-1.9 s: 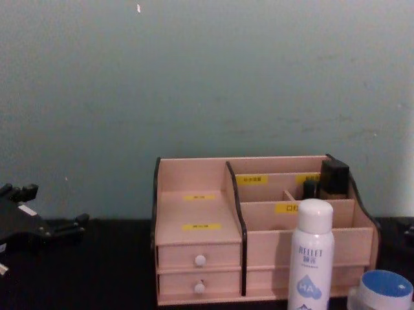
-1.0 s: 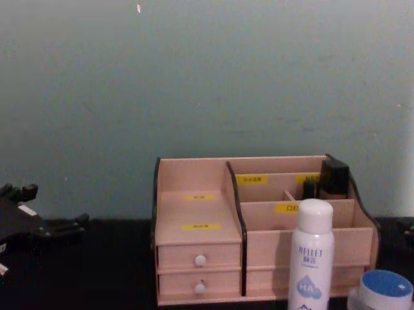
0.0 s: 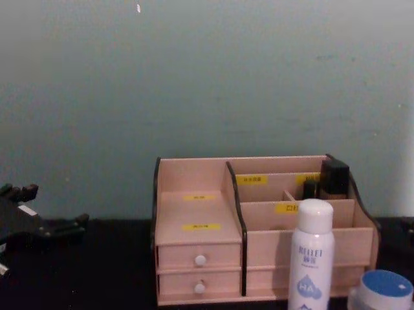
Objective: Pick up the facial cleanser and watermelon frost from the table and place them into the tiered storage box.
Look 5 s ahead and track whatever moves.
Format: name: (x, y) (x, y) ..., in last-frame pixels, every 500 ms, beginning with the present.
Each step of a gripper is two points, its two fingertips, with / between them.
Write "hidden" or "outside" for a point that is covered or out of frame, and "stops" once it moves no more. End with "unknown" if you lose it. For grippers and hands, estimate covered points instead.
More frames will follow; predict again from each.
robot's right gripper: (409, 223)/outside outside (413, 261)/outside (396, 279)/outside (370, 282)/(408, 249) (333, 284)/(369, 247) (312, 275)/(348, 242) (302, 265)/(340, 236) (296, 263)/(334, 236) (291, 265)/(329, 239) (291, 264)/(329, 239)

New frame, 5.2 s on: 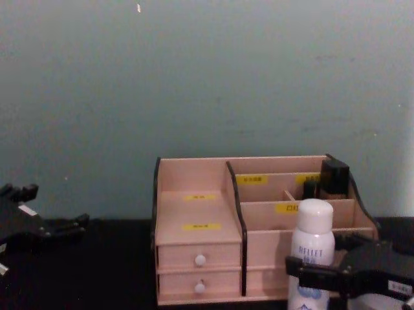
white spray bottle: (311, 265) (312, 264) (314, 262) (314, 256) (309, 215) (300, 154) (294, 136) (284, 139) (277, 145) (274, 154) (272, 163)
robot's right gripper: (291, 264)/(329, 239) (293, 262)/(326, 240) (298, 258)/(321, 243) (297, 260)/(319, 244) (294, 200)/(316, 190) (285, 143)/(308, 136) (280, 130)/(303, 124) (270, 135)/(293, 128) (261, 138)/(284, 131) (257, 148)/(280, 141) (258, 160)/(280, 153)

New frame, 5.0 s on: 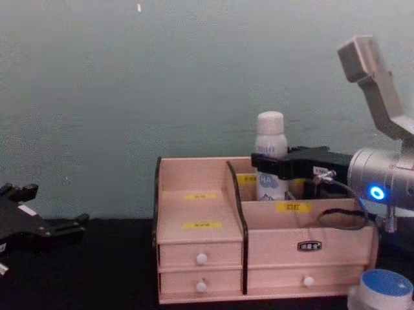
white spray bottle: (272, 163) (272, 169) (272, 174) (273, 177) stops
robot's right gripper: (258, 160)/(280, 153) (258, 169)/(281, 162) (259, 172)/(281, 164) (255, 173)/(285, 163) (252, 175)/(289, 162) (266, 147)/(306, 135) (318, 130)/(359, 119) (374, 180)/outside (403, 241)/outside (395, 287)/outside (387, 298)/outside

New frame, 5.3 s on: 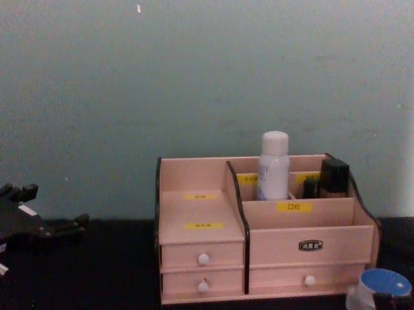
frosted jar with blue lid: (382, 301) (382, 301) (382, 301) (382, 301) (382, 301) (381, 301) (380, 301) (340, 265) (301, 228) (265, 202) (232, 191)
robot's right gripper: (380, 302)/outside (373, 306)/(408, 279) (369, 302)/(406, 278) (369, 300)/(406, 276) (370, 300)/(406, 276) (374, 297)/(400, 279) (373, 297)/(398, 279) (351, 280)/(374, 259) (295, 224)/(319, 205) (255, 190)/(280, 174) (218, 181)/(243, 165)

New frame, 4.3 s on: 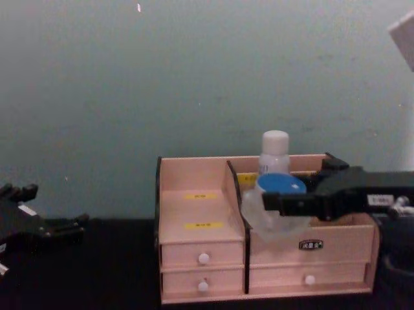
frosted jar with blue lid: (278, 207) (245, 196) (218, 188) (209, 193) (201, 198) (203, 201) stops
robot's right gripper: (268, 199)/(292, 181) (231, 182)/(256, 166) (204, 181)/(231, 165) (192, 185)/(219, 170) (190, 191)/(216, 178) (192, 195)/(218, 181) (190, 195)/(219, 180) (187, 198)/(223, 179) (215, 176)/(252, 157) (341, 195)/(375, 176) outside

